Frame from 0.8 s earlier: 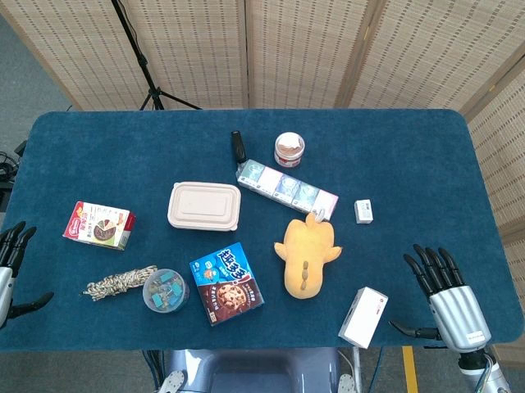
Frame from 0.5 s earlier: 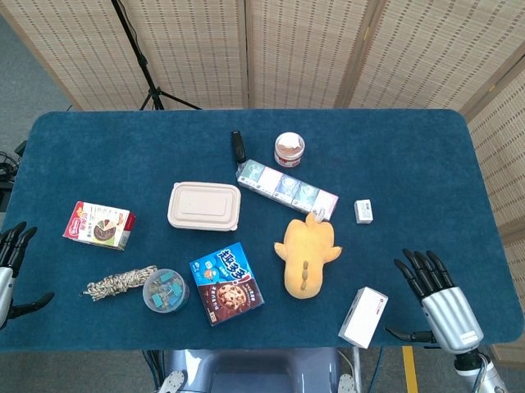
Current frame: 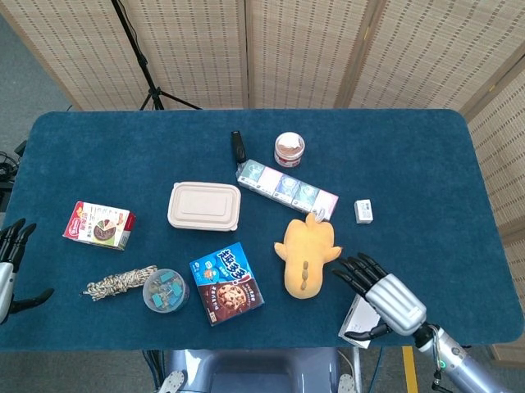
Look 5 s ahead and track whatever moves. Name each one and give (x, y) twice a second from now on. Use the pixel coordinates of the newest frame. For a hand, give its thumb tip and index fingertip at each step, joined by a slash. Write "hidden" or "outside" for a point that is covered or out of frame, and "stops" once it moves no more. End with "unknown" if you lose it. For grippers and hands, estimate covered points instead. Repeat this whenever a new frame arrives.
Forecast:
yellow plush toy: (307, 255) (307, 255) (307, 255) (307, 255) (307, 253) (308, 248) (308, 246) (308, 252) (307, 255) (309, 246) (311, 241)
left robot hand: (54, 289)/(36, 223) (59, 286)/(43, 221) stops
right robot hand: (345, 334)/(332, 271) (326, 327)/(302, 269) (310, 325)/(280, 271) (305, 322)/(275, 271) (305, 311)/(278, 260) (305, 296)/(282, 244) (305, 291)/(283, 239) (305, 308)/(279, 255) (305, 327)/(275, 275) (305, 298)/(283, 246) (310, 275)/(294, 224)

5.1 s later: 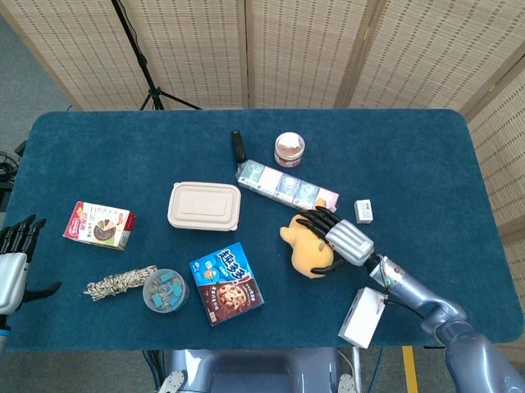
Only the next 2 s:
yellow plush toy: (312, 241) (308, 250) stops
left robot hand: (62, 282)/(46, 219) (61, 283)/(45, 219) (61, 285)/(45, 221) (58, 291)/(43, 228) (48, 294)/(30, 232)
right robot hand: (311, 271)/(296, 220) (306, 290)/(284, 238) (313, 319)/(284, 262) (353, 320)/(335, 255) (399, 298)/(411, 228)

